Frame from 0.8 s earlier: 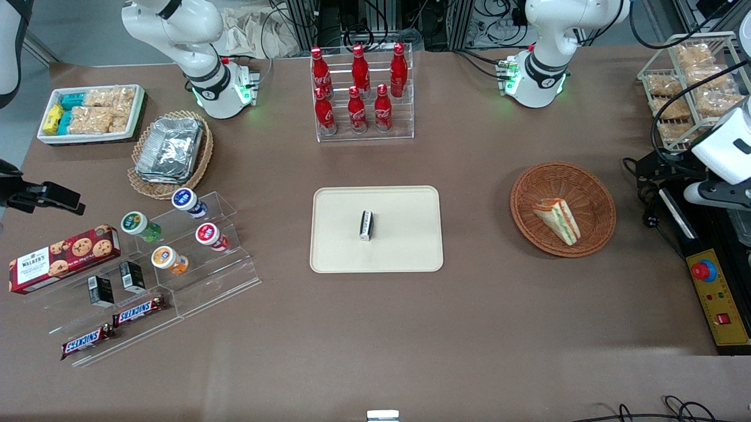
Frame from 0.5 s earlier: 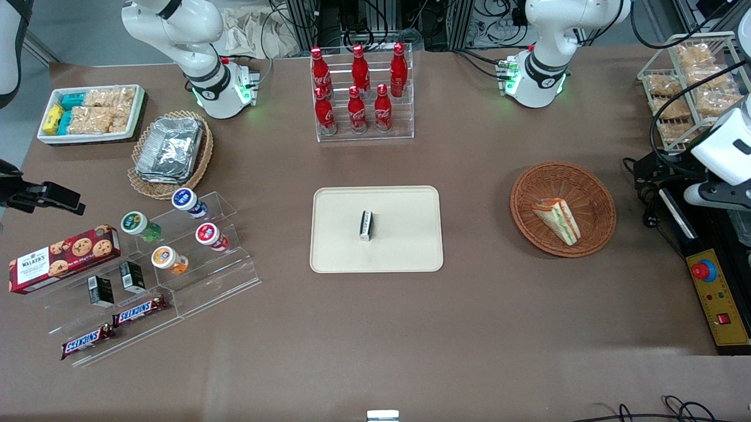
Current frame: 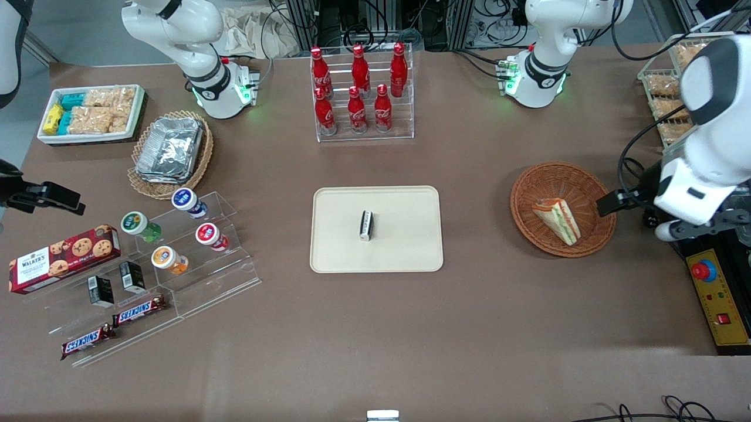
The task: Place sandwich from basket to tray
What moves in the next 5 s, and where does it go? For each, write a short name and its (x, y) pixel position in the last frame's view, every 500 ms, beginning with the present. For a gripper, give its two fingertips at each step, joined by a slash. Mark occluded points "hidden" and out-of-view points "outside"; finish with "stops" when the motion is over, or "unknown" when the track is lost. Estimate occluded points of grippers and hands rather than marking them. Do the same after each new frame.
wrapped triangular sandwich: (559, 219) (559, 219) (559, 219) (559, 219) (560, 221) (571, 224) (562, 224) (498, 230) (446, 233) (427, 234) (424, 238)
gripper: (600, 213)/(642, 205) (565, 220)/(590, 200) (558, 220)/(577, 197) (547, 223)/(564, 200) (547, 222)/(558, 208) (559, 221)/(564, 215) (587, 210)/(595, 206) (519, 202)/(529, 201) (432, 220)/(440, 220) (421, 221)/(428, 221) (418, 228)/(432, 227)

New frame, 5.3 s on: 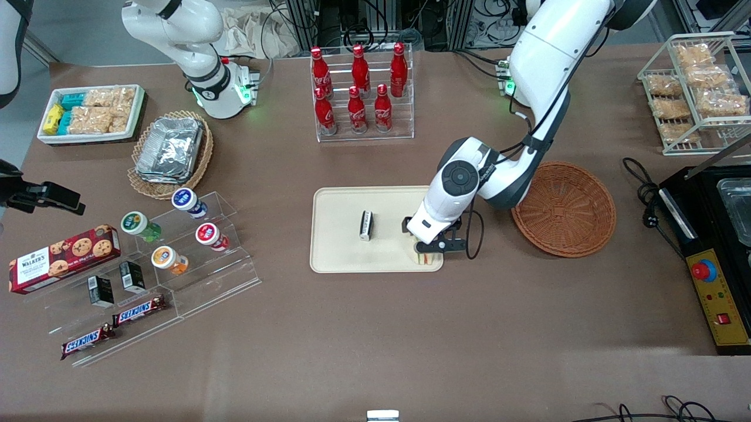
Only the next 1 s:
gripper: (411, 233)/(440, 231) (443, 239)/(479, 233) (534, 204)/(579, 200)

